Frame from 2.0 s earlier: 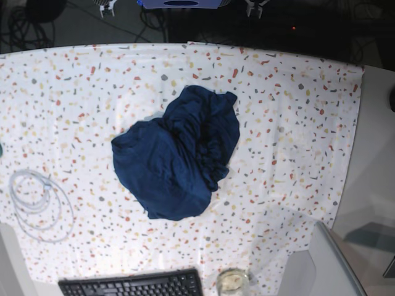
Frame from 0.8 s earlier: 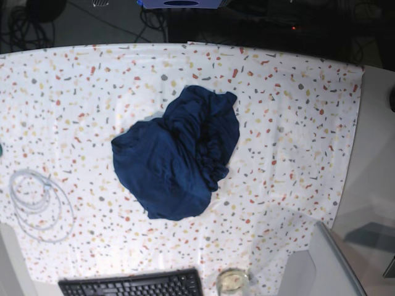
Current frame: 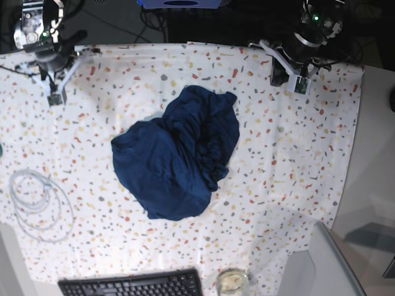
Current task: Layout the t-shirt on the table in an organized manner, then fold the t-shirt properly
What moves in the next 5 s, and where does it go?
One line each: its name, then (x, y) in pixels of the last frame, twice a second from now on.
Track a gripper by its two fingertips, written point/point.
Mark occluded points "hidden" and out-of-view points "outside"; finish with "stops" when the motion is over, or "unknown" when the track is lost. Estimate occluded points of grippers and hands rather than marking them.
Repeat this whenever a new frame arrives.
dark blue t-shirt: (178, 154) (178, 154) (178, 154) (178, 155) (179, 155) (170, 168) (164, 167) (164, 167) (156, 159) (147, 150) (132, 146)
robot's left gripper: (278, 85)/(278, 85) (273, 97)/(273, 97) (294, 83)/(288, 85) (292, 90)/(289, 91) (294, 94)/(290, 95) (294, 93)/(290, 94) (290, 89)/(270, 93) (262, 111)/(237, 114) (266, 98)/(241, 98) (274, 93)/(248, 91) (223, 116)/(196, 110)
robot's right gripper: (66, 81)/(66, 81) (126, 117)/(117, 122) (181, 123)/(155, 146) (162, 143)/(151, 150) (145, 186)/(144, 187) (81, 237)/(79, 238) (94, 174)/(62, 185) (106, 155)/(76, 156) (79, 139)/(77, 140) (32, 116)/(30, 116) (15, 112)/(14, 112)

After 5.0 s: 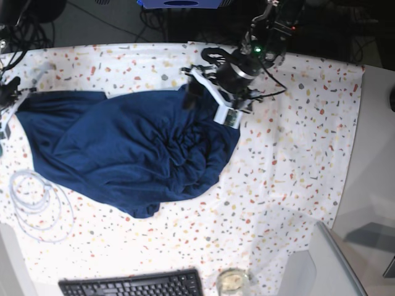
dark blue t-shirt: (132, 146) (127, 146) (131, 140) (131, 140) (131, 140) (130, 138) (125, 130) (125, 130) (128, 132) (141, 145) (149, 159)
robot's left gripper: (223, 116)/(196, 110) (239, 113)/(214, 108) (270, 121)/(244, 119) (265, 101)/(239, 99) (263, 94)/(238, 93) (263, 116)/(238, 115) (265, 123)/(240, 122) (258, 127)/(232, 126) (199, 145)/(184, 142) (219, 185)/(218, 185) (229, 221)/(223, 222)
robot's right gripper: (15, 112)/(14, 112) outside (5, 99)/(4, 100) (38, 98)/(14, 106) (106, 87)/(85, 103) (86, 75)/(85, 76) (43, 83)/(41, 85) (56, 130)/(31, 144) (50, 147)/(45, 149) (77, 181)/(76, 181) (39, 223)/(38, 223)

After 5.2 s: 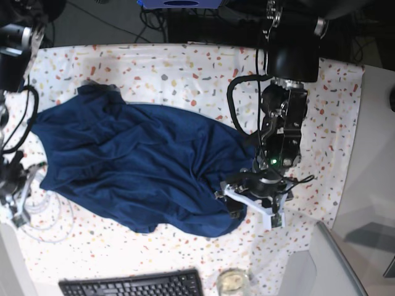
dark blue t-shirt: (152, 165) (152, 165) (152, 165) (152, 165) (152, 164) (154, 163) (157, 162) (160, 161) (160, 162) (159, 161) (156, 159)
robot's left gripper: (262, 208)/(236, 214) (314, 118)/(288, 125) (302, 101)/(300, 102) (302, 100)/(302, 100) (302, 98)/(302, 98) (302, 100)/(302, 100) (236, 143)/(236, 143) (272, 152)/(272, 152) (284, 133)/(284, 133) (279, 144)/(279, 144) (273, 143)/(273, 143)
robot's right gripper: (29, 202)/(27, 202) (109, 103)/(84, 118) (123, 83)/(102, 96) (131, 87)/(111, 96) (108, 104)/(88, 108) (95, 87)/(94, 87) (70, 80)/(68, 82) (83, 157)/(82, 159) (75, 143)/(52, 159) (109, 128)/(91, 137) (81, 115)/(80, 115)

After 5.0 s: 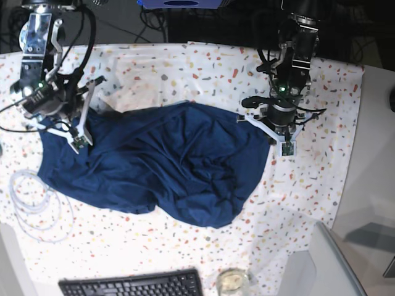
dark blue t-shirt: (158, 160) (143, 148) (148, 142) (154, 141) (161, 143) (184, 149) stops
robot's left gripper: (276, 142)/(276, 142) (250, 155)/(250, 155) (276, 141)/(276, 141) (159, 168)/(159, 168) (193, 174)/(193, 174) (238, 183)/(238, 183) (249, 191)/(249, 191) (287, 124)/(287, 124) (305, 112)/(305, 112) (305, 109)/(305, 110) (302, 115)/(302, 115)
robot's right gripper: (83, 117)/(82, 117) (59, 88)/(59, 89) (37, 102)/(36, 102) (47, 96)/(47, 97) (47, 85)/(46, 86) (35, 110)/(35, 111) (75, 155)/(75, 155) (125, 181)/(114, 189) (126, 119)/(104, 132) (102, 123)/(99, 124) (49, 93)/(46, 95)

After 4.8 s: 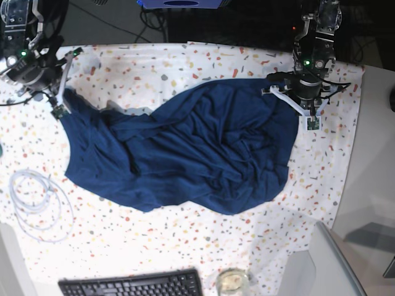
dark blue t-shirt: (185, 149) (185, 149) (185, 149) (184, 149) (184, 149) (178, 145) (174, 146) (174, 148) (176, 147) (171, 141) (168, 136)
robot's left gripper: (304, 113)/(303, 113) (300, 114)/(300, 114) (299, 113)/(299, 113) (300, 113)/(299, 113) (299, 114)/(299, 114) (300, 121)/(300, 121) (301, 120)/(301, 120) (314, 98)/(313, 98) (304, 120)/(304, 120) (299, 104)/(299, 104) (302, 112)/(302, 112)
robot's right gripper: (63, 92)/(60, 94) (95, 111)/(68, 126) (103, 115)/(80, 127) (102, 124)/(94, 127) (84, 106)/(84, 106) (34, 88)/(33, 89) (51, 178)/(50, 178) (101, 199)/(87, 214) (61, 124)/(61, 125) (50, 109)/(50, 109) (37, 121)/(37, 121)

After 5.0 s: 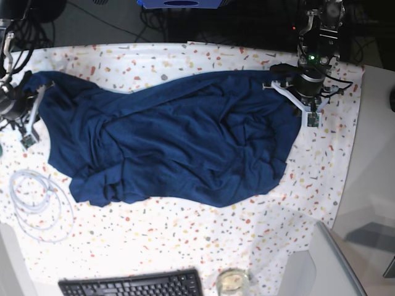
robot's left gripper: (302, 112)/(302, 112) (332, 81)/(326, 84) (306, 86)/(296, 91) (309, 80)/(299, 86) (311, 82)/(302, 89) (304, 86)/(295, 92) (297, 87)/(291, 92) (298, 91)/(298, 92) (304, 90)/(293, 99) (300, 88)/(293, 94) (311, 89)/(303, 96)
robot's right gripper: (37, 121)/(37, 121) (27, 106)/(27, 106) (30, 106)/(29, 106) (31, 103)/(31, 103) (32, 101)/(32, 102) (32, 102)/(32, 102) (32, 102)/(32, 102) (32, 103)/(31, 103) (31, 104)/(31, 104) stops

